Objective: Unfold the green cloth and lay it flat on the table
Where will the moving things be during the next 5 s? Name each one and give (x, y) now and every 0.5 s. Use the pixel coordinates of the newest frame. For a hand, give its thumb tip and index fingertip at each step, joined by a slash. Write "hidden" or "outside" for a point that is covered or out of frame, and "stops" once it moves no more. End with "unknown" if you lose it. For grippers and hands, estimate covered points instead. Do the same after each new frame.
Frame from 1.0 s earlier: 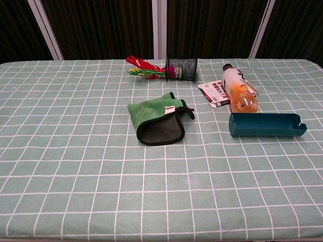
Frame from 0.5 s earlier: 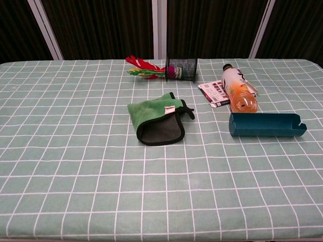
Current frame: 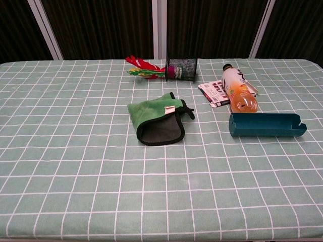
green cloth with dark backing: (158, 118) (158, 118) (158, 118) (158, 118) (158, 117) (158, 114) (157, 110) (157, 102) (159, 86) (154, 70) (130, 81)
left robot hand: outside outside outside outside outside outside outside outside (39, 76)/(47, 38) (71, 73)/(78, 41) (89, 82)/(90, 65)
right robot hand: outside (216, 108)/(204, 92) (192, 112)/(181, 97) (172, 117)/(161, 103) (166, 114)/(159, 105) (164, 104)/(160, 98) (155, 90)/(152, 84) (149, 70)/(146, 63) (143, 47)/(141, 39) outside (108, 23)/(105, 18)

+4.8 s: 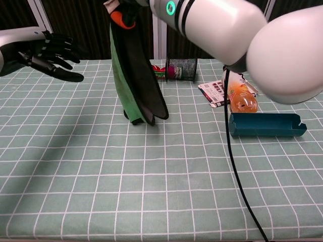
green cloth with dark backing: (135, 75) (123, 89) (124, 87) (126, 85) (131, 85) (135, 80) (136, 65) (132, 54) (130, 86) (133, 118) (137, 129)
left robot hand: (83, 78)/(86, 55) (98, 89)/(97, 77) (112, 103)/(107, 89) (114, 111)/(108, 97) (107, 102)/(107, 94) (88, 70)/(92, 62) (68, 30)/(73, 18) (66, 21)/(69, 12) (60, 73)/(61, 64) (65, 127)/(71, 112) (72, 150)/(84, 129)
right robot hand: (112, 15)/(110, 10) (102, 32)/(99, 28) (101, 28)/(99, 23) (113, 22)/(112, 17) (138, 24)/(138, 19) (158, 17)/(158, 12) (168, 5)/(167, 2) (166, 29)/(165, 25) (175, 73)/(173, 69) (189, 123)/(186, 120) (198, 143)/(195, 140)

